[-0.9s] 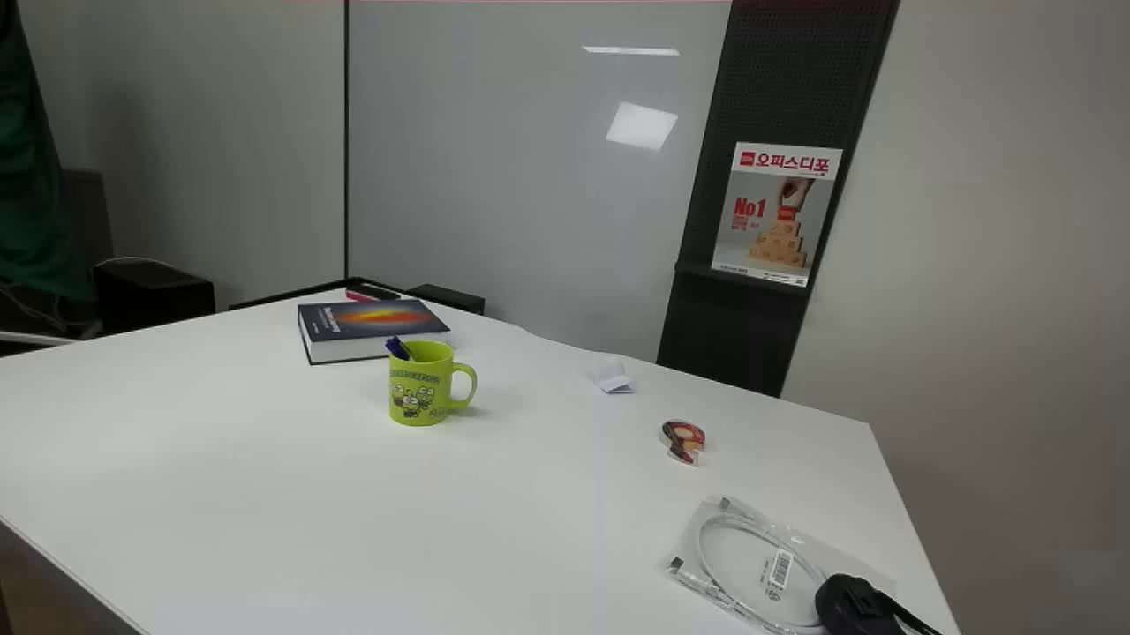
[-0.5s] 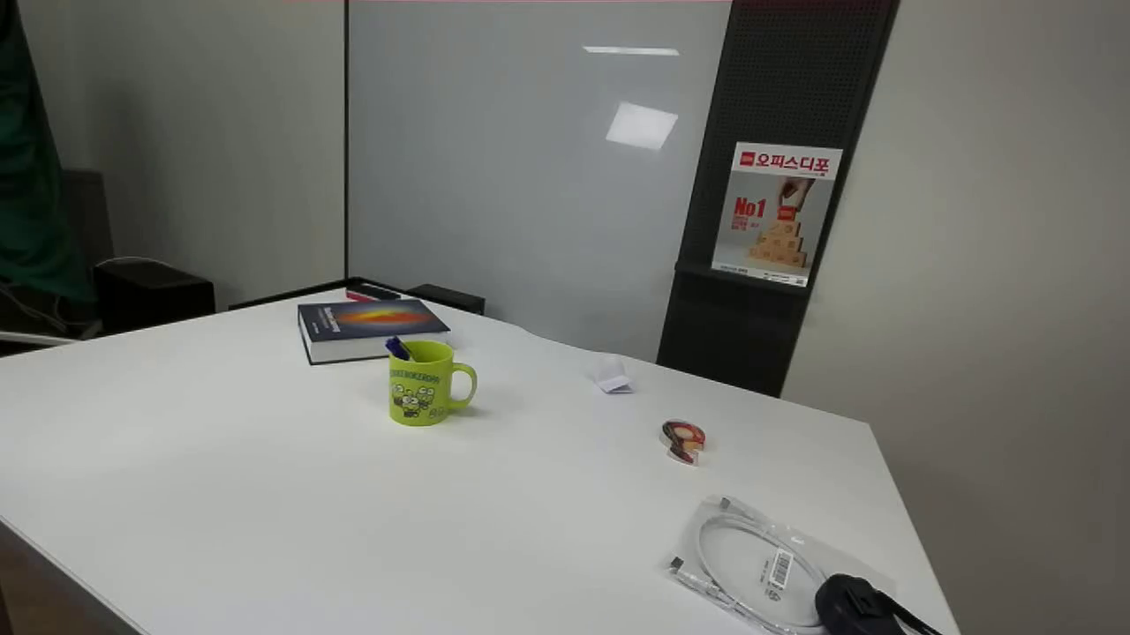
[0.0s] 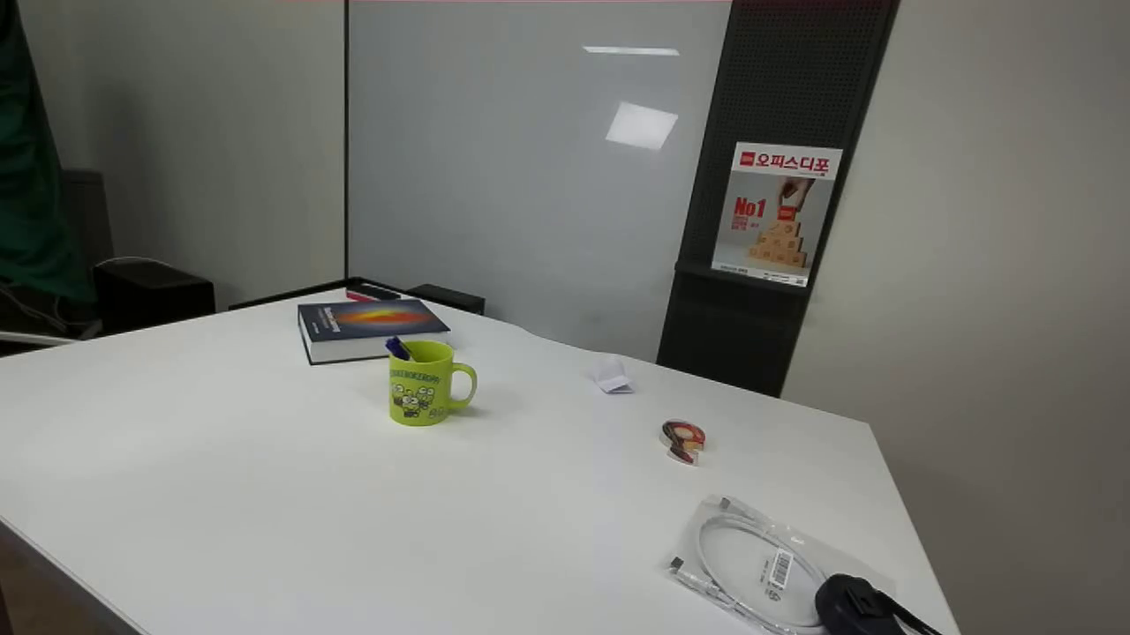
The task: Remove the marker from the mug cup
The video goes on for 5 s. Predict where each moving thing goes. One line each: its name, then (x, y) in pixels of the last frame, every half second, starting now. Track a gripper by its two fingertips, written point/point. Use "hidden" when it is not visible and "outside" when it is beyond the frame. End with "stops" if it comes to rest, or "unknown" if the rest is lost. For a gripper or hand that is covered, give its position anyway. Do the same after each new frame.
gripper: outside outside (469, 59)/(376, 54) (428, 152)/(353, 155) (426, 168)/(350, 172) (434, 239)/(360, 247) (407, 277)/(341, 279) (419, 279)/(357, 277) (425, 310)/(371, 301) (422, 333)/(371, 323) (404, 347)/(375, 340)

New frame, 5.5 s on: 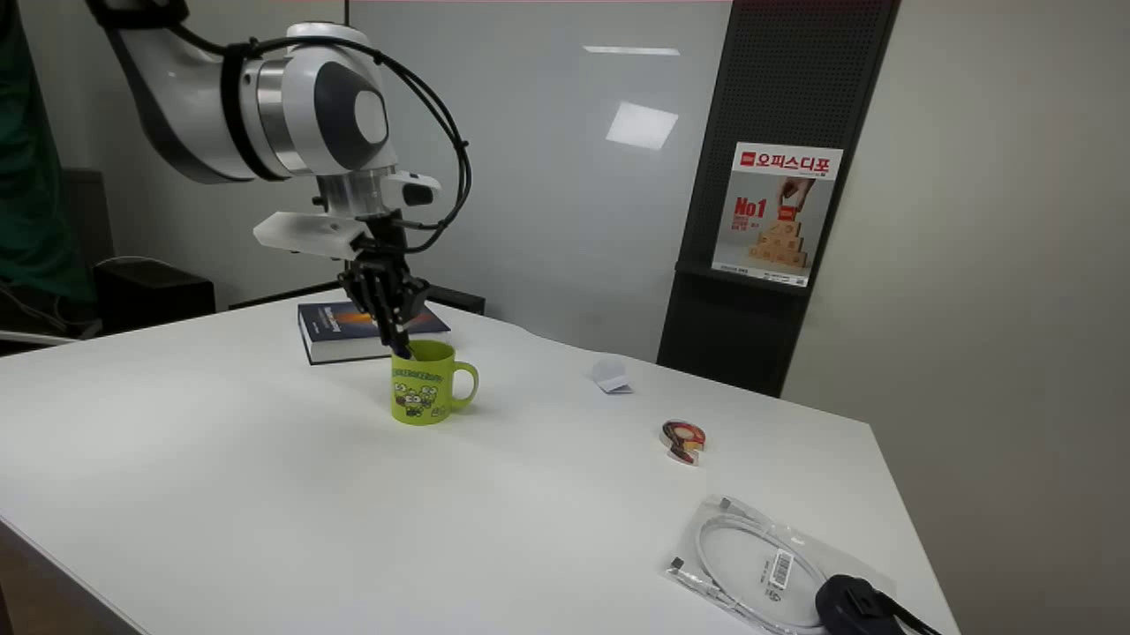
white marker with blue cap: (417, 374) (423, 352) (408, 296) (421, 247) (444, 262) (445, 308) (439, 332) (439, 351) (450, 370) (446, 394) (433, 409)
gripper: (400, 344)/(391, 341) (412, 327)/(402, 325) (402, 263)/(392, 261) (411, 198)/(400, 196) (444, 213)/(433, 211) (449, 271)/(438, 267) (458, 292)/(448, 286) (460, 318)/(452, 311) (476, 341)/(469, 333) (473, 368)/(467, 360) (467, 388)/(461, 379)

